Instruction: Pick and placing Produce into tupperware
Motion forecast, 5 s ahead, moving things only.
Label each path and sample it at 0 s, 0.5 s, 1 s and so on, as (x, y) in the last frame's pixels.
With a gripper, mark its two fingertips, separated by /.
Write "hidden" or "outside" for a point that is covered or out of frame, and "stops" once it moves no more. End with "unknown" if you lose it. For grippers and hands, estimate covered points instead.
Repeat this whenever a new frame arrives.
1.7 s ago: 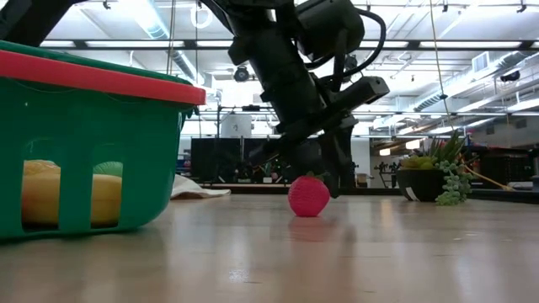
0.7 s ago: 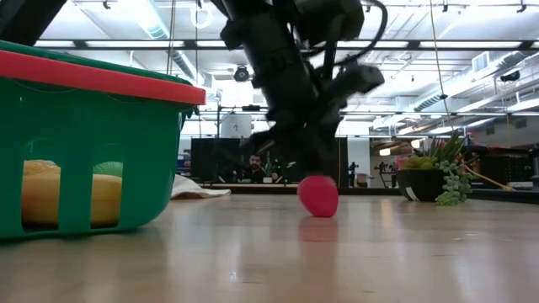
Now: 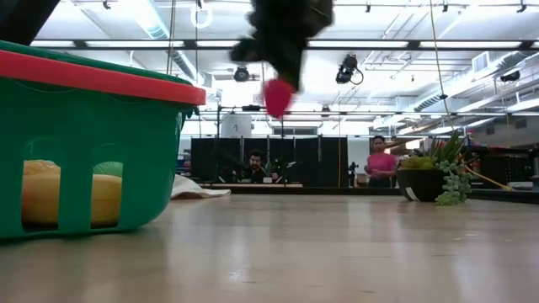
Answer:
red toy strawberry: (279, 97) (190, 130) (101, 164) (29, 190) stops
robot's left gripper: (298, 92)/(298, 92) (179, 8)/(179, 8) (51, 83)/(51, 83) (72, 158)/(91, 163) (157, 22)/(184, 2) outside outside outside outside outside outside

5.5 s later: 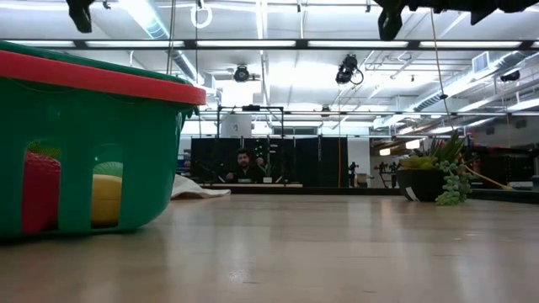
robot's left gripper: outside (138, 3)/outside (140, 9)/outside (144, 22)/(140, 2) (145, 34)/(142, 15) (149, 45)/(147, 28) (154, 70)/(150, 53) (148, 110)/(147, 96) (149, 107)/(148, 92) (149, 106)/(148, 91) (148, 89)/(145, 73)
robot's right gripper: outside (342, 7)/(340, 16) outside/(367, 6) (390, 25)/(385, 35) (389, 54)/(386, 63) (388, 54)/(385, 63) (388, 54)/(385, 63) (388, 54)/(385, 64) (403, 35)/(399, 44) outside outside

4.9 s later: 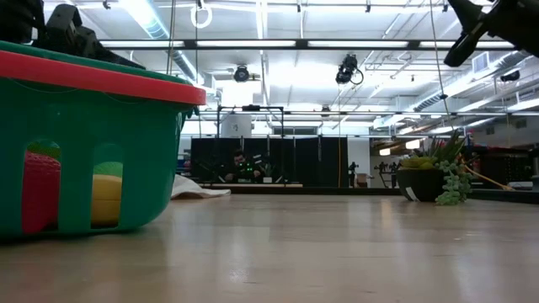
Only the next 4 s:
robot's right gripper: outside outside outside/(436, 10) (418, 50)/(415, 57) (416, 56)/(412, 63) stops

